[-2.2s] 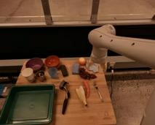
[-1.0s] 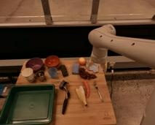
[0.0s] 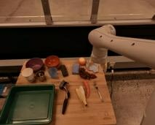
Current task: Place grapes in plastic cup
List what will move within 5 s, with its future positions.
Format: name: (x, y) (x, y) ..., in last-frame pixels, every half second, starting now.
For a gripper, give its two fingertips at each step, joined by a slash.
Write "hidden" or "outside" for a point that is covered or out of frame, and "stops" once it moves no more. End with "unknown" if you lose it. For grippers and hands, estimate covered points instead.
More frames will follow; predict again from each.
robot's right gripper: (89, 68)/(105, 70) (85, 63)/(99, 60) (81, 61)/(91, 54) (80, 63)/(90, 55) (78, 68)/(87, 60) (78, 72)/(87, 65) (78, 72)/(87, 65) (79, 76)/(87, 69) (80, 79)/(88, 73) (82, 81)/(87, 77) (84, 79)/(85, 78)

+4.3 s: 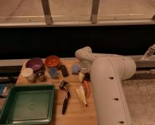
bunch of dark red grapes: (87, 75) (87, 74) (87, 72) (87, 71) (86, 66) (83, 61) (76, 59) (70, 57) (68, 57) (65, 60) (60, 63)
robot's right gripper: (81, 81)/(88, 76) (84, 79)/(86, 78) (84, 77)/(84, 77) (86, 72)/(86, 71) (85, 66)/(86, 66) (82, 62)/(82, 61) (78, 59)/(79, 59) (68, 59)/(69, 58) (69, 59)/(69, 58) (64, 62)/(65, 62) (60, 65)/(60, 64)

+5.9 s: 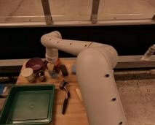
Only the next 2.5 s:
robot's right gripper: (51, 69)/(51, 69) (50, 71)/(50, 70) (51, 72)/(51, 71) (52, 72)/(53, 69) (51, 75)/(54, 66) (50, 75)/(55, 65)

